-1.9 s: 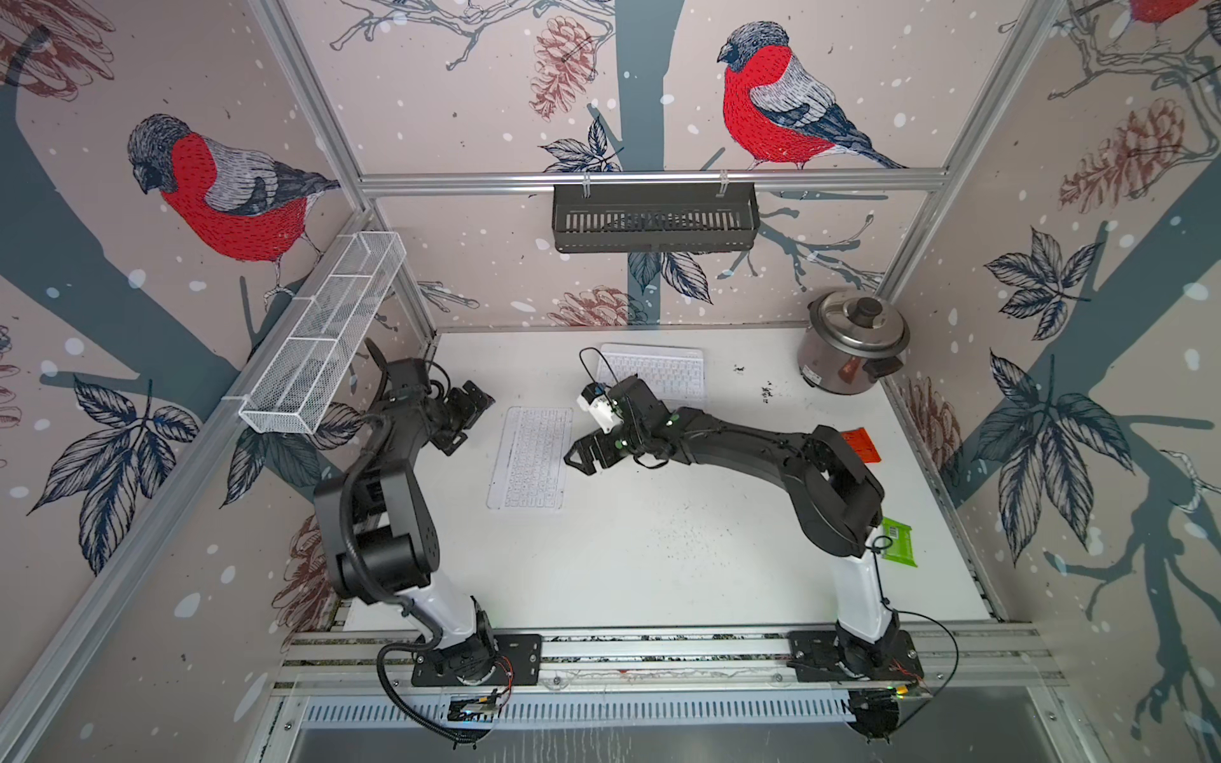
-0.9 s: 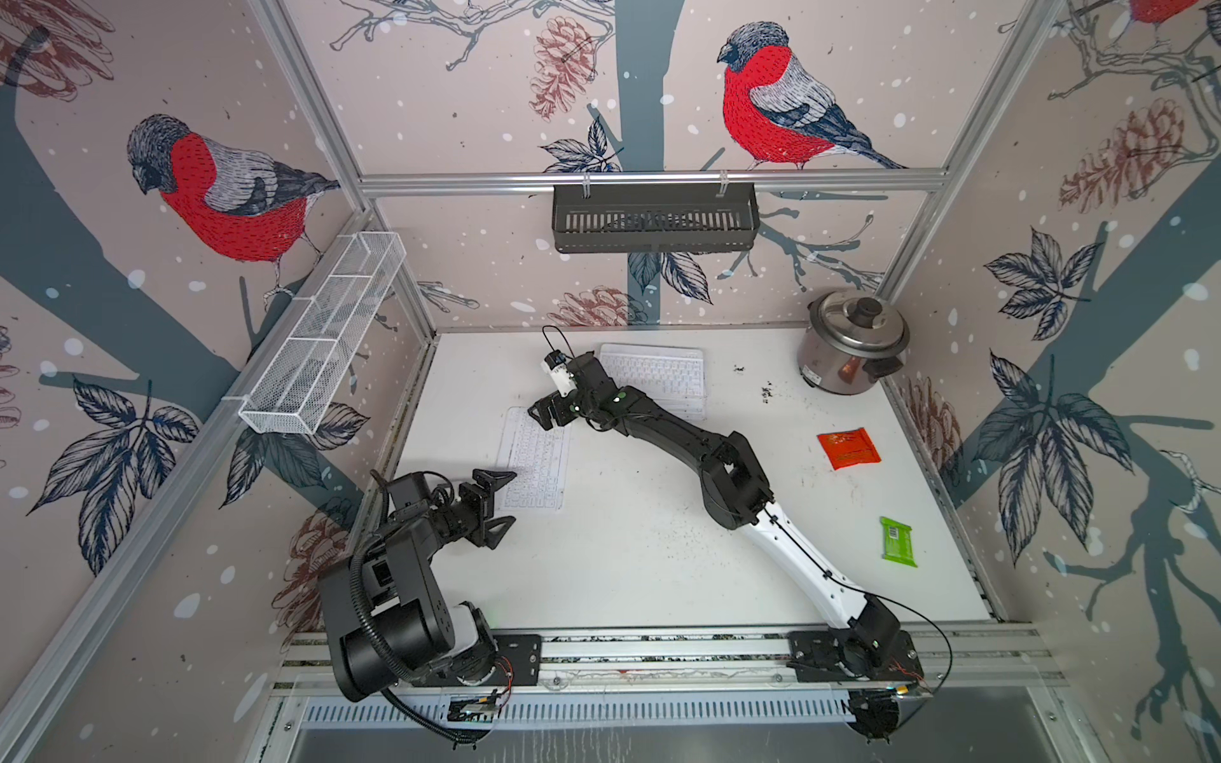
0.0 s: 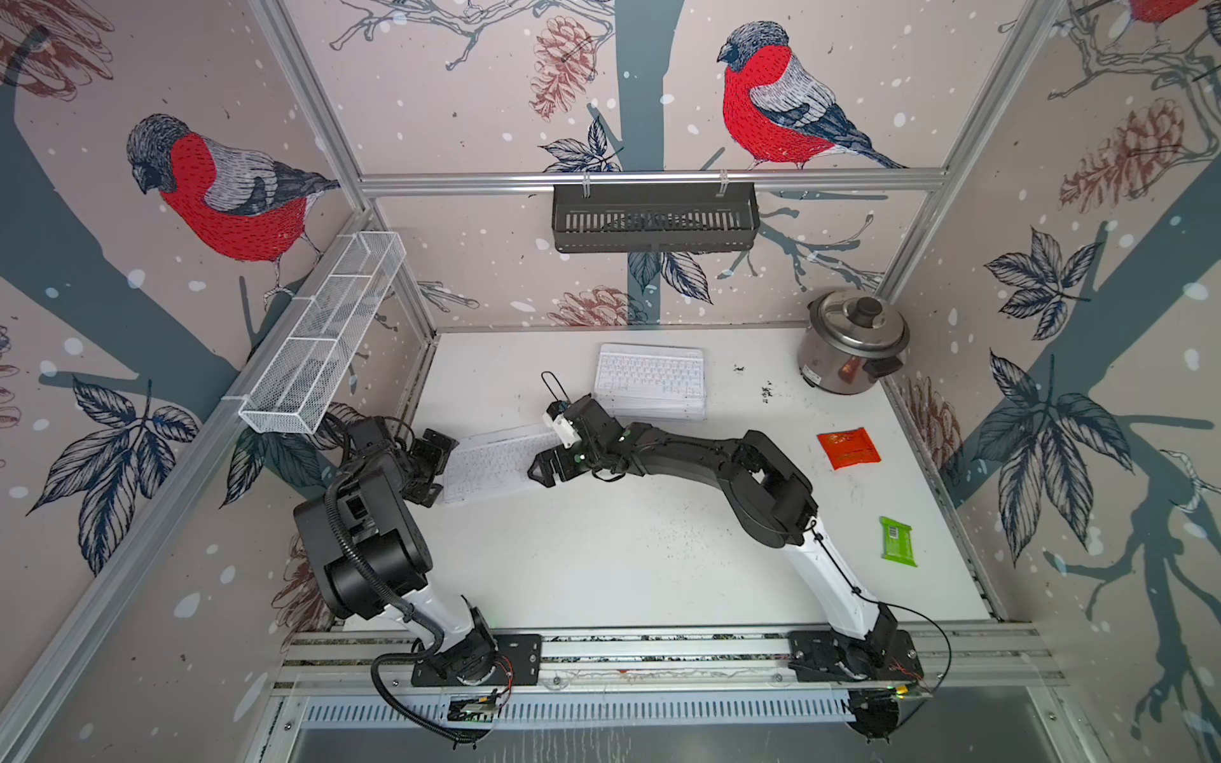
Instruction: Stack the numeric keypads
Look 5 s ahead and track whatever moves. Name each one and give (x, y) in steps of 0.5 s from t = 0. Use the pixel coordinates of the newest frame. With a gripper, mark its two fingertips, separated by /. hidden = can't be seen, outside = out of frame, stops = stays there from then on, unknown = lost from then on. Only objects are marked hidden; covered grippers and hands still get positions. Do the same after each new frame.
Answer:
white keypad: (496, 464) (502, 464) (506, 464) (521, 469) (521, 469) (535, 472) (551, 477) (552, 476) (555, 470) (574, 449) (589, 457)
robot's left gripper: (442, 484)/(456, 443) (442, 474)/(468, 438) (460, 458)/(490, 428) (476, 452)/(509, 424) (465, 464)/(503, 442) (487, 463)/(523, 442) (504, 461)/(537, 440) (507, 458)/(539, 438) (508, 454)/(540, 434) (519, 458)/(546, 434) (546, 478)/(565, 446)
robot's right gripper: (530, 471)/(564, 457) (551, 448)/(584, 441) (560, 455)/(591, 450) (580, 460)/(611, 460) (575, 463)/(606, 464) (590, 447)/(617, 455) (593, 442)/(616, 454) (594, 439)/(614, 454) (593, 429)/(613, 444) (589, 382)/(603, 392) (584, 395)/(594, 413)

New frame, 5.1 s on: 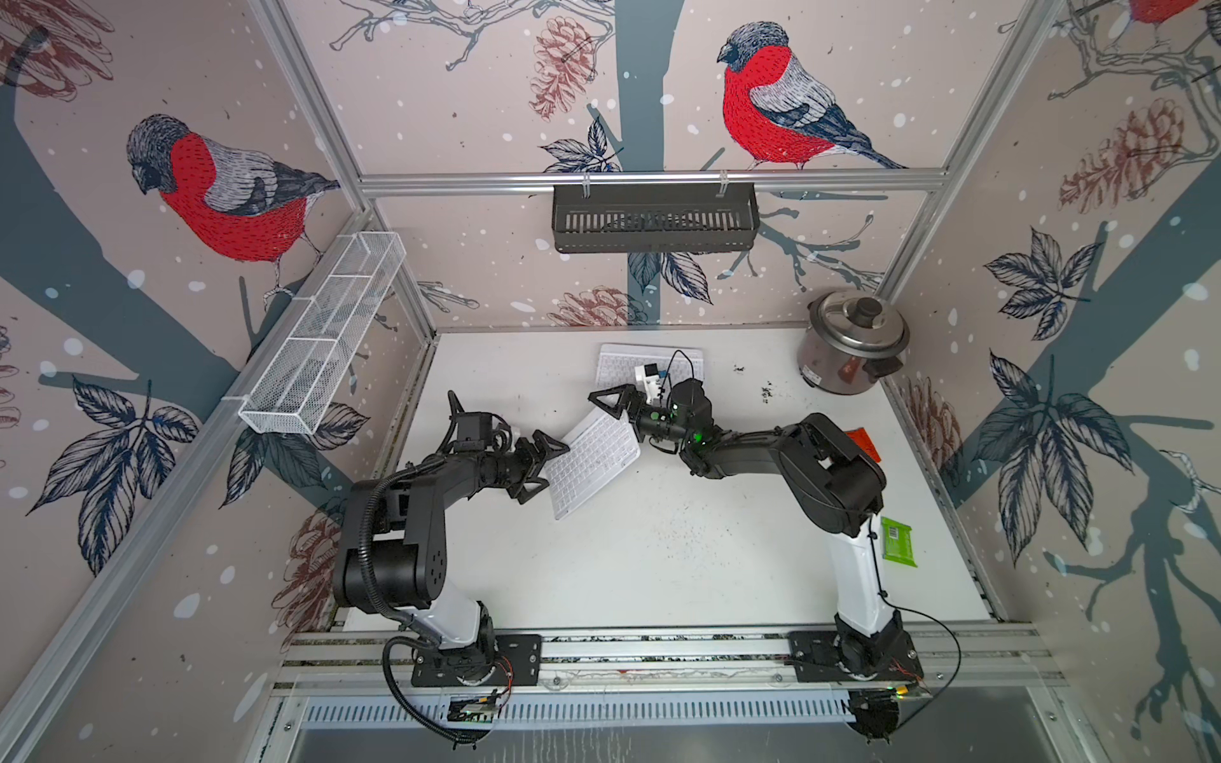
white keypad: (591, 460) (598, 464) (625, 441) (655, 401) (651, 366) (651, 361) (649, 360) (646, 363) stops
robot's left gripper: (548, 480)/(567, 448) (553, 481)/(570, 449) (549, 426)/(568, 396) (551, 392)/(572, 364) (552, 382)/(572, 354) (566, 373)/(588, 346) (573, 379)/(595, 353) (578, 380)/(601, 355) (579, 371)/(606, 349) (594, 370)/(622, 350) (552, 379)/(584, 360)
robot's right gripper: (589, 396)/(599, 416) (603, 410)/(620, 424) (635, 397)/(649, 403) (655, 344)/(663, 353) (670, 312)/(669, 324) (673, 311)/(673, 320) (672, 320)/(676, 332) (682, 325)/(695, 342) (696, 326)/(717, 340) (712, 342)/(737, 356) (748, 349)/(783, 365)

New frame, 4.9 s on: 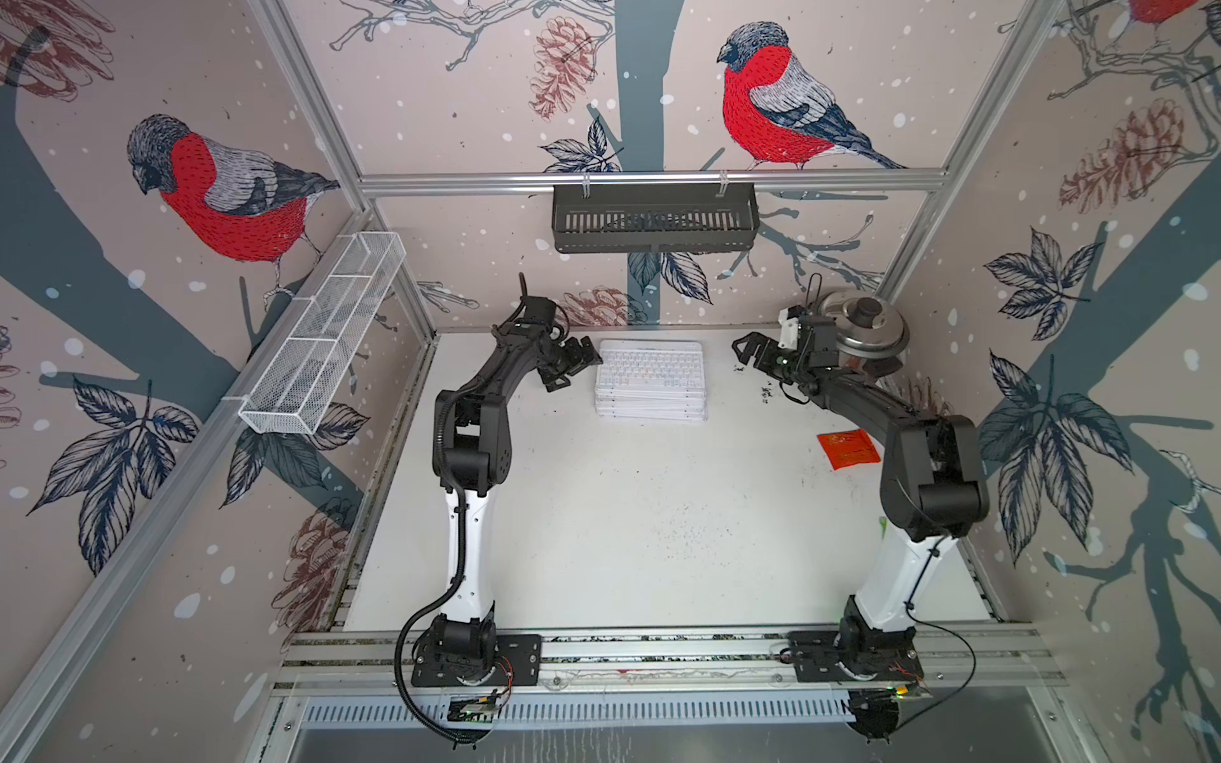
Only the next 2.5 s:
robot's left gripper: (573, 380)/(603, 360) (461, 416)/(504, 401) (455, 439)/(501, 424) (457, 412)/(506, 399) (448, 440)/(494, 426) (460, 435)/(508, 424)
robot's right gripper: (733, 344)/(764, 358) (807, 411)/(855, 426) (829, 439)/(882, 457) (827, 423)/(877, 439) stops

